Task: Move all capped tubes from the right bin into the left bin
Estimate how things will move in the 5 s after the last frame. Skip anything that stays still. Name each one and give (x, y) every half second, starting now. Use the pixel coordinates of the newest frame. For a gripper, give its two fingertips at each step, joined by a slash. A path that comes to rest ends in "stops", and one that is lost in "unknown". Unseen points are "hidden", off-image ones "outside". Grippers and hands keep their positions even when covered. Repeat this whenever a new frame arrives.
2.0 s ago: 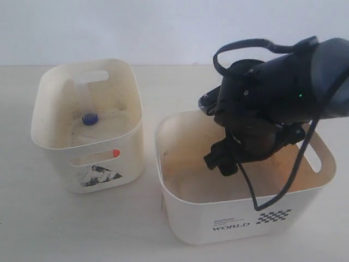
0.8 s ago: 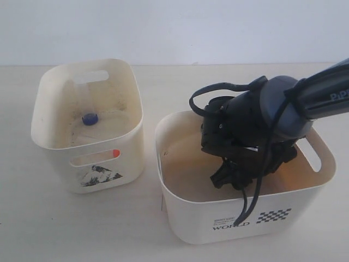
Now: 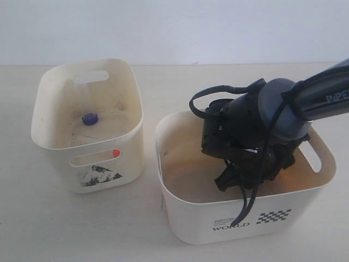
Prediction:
cream bin with WORLD print: (243, 174) (243, 174) (243, 174) (243, 174) (243, 174) (243, 173) (243, 172) (243, 172) (241, 169) (240, 166) (240, 166)
robot's right gripper: (261, 178)/(284, 164) (266, 177)/(289, 163) (257, 133)/(286, 121) (243, 144)/(271, 133) (245, 175)/(282, 154) (252, 181)/(284, 162) (250, 182)/(282, 165) (250, 181)/(274, 169) (255, 177)/(255, 177) (248, 162)/(248, 162) (247, 125)/(247, 125)

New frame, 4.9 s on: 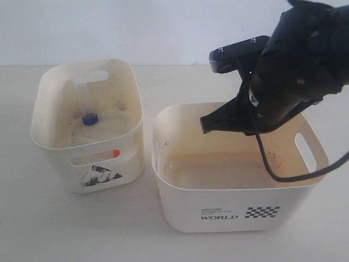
robot's right gripper: (247, 126)/(248, 126) (245, 136)/(245, 136) (215, 137)/(255, 128) (223, 176)/(261, 165) (201, 154)/(239, 149) (182, 152)/(220, 150) (182, 151)/(220, 149) (191, 142)/(230, 135) (193, 140)/(232, 133) (193, 138)/(231, 131) (216, 146)/(256, 137)

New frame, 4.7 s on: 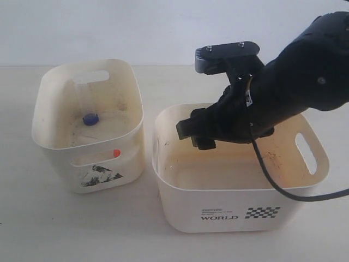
robot's right gripper: (195, 139)/(233, 131) (224, 153)/(265, 144) (242, 160)/(283, 146) (249, 177)/(288, 165) (250, 178)/(289, 165) (252, 177)/(291, 165) (255, 185)/(292, 171) (256, 184)/(292, 169) (267, 189)/(288, 179) (271, 188)/(286, 180) (267, 152)/(285, 145)

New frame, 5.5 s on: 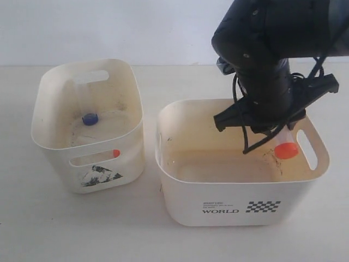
clear tube with orange cap: (281, 134) (203, 82) (147, 78) (121, 101) (98, 121) stops
robot's right gripper: (269, 132)/(289, 125) (199, 75)/(220, 77) (97, 54)/(117, 61) (80, 71)/(112, 81) (101, 28)/(101, 29) (124, 101)/(124, 101) (130, 8)/(131, 8) (334, 140)/(335, 140) outside outside outside

